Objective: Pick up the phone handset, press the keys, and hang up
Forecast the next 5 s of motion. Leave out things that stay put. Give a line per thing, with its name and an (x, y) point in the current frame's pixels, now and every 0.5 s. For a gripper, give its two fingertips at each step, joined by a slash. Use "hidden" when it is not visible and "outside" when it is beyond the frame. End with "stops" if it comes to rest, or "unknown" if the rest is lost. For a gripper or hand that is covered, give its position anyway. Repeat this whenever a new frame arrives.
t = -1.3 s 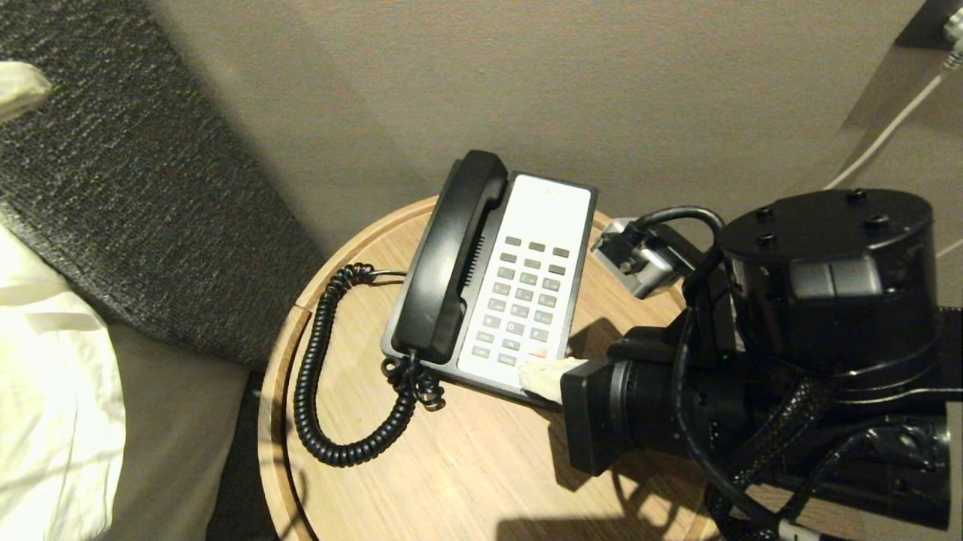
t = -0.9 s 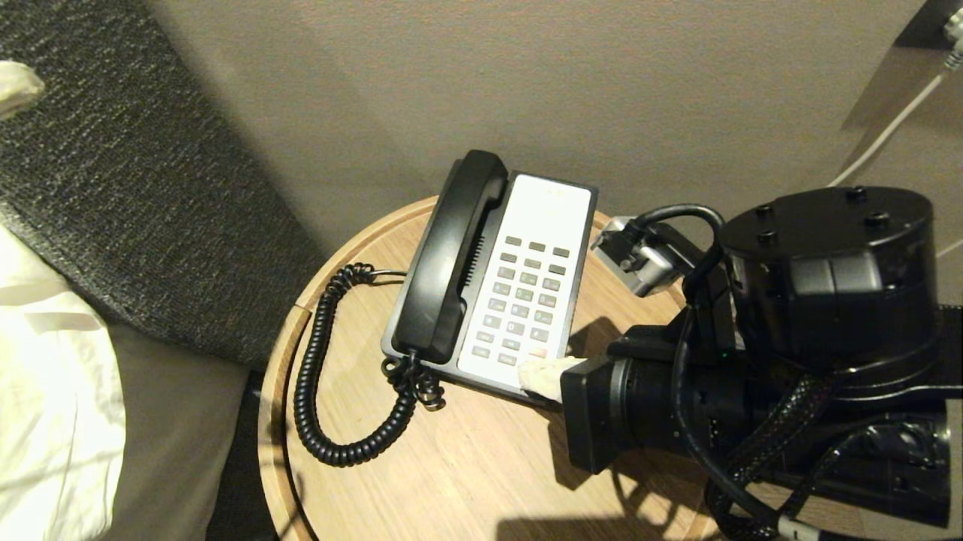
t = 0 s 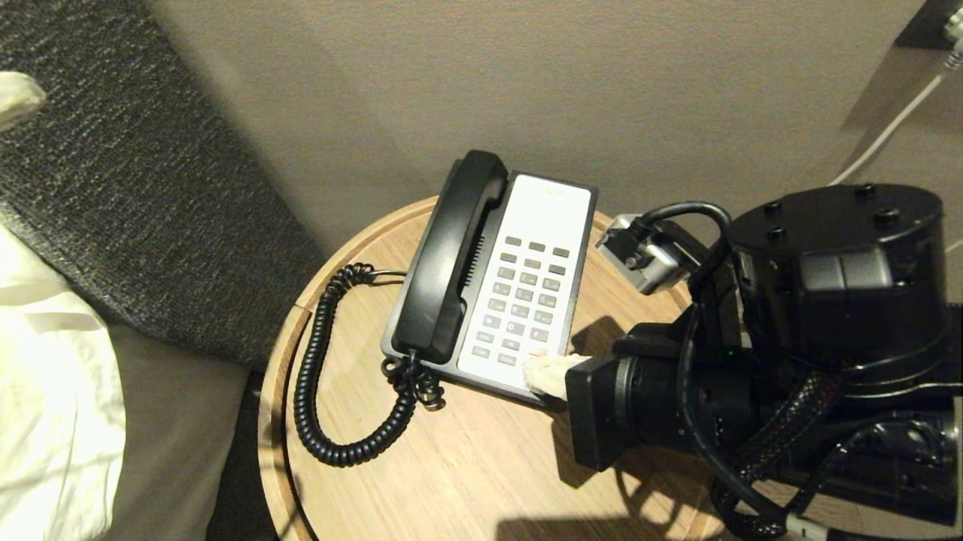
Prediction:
robot's left gripper: (1, 81)/(5, 78) outside outside outside outside outside outside stops
robot's right gripper: (530, 367)/(532, 367) (530, 367)/(532, 366) (540, 352)/(542, 351) (593, 335)/(595, 334) (652, 310)/(654, 310) (687, 308)/(689, 308) (713, 330)/(714, 330) (741, 331)/(742, 330) (898, 393)/(900, 393) outside outside

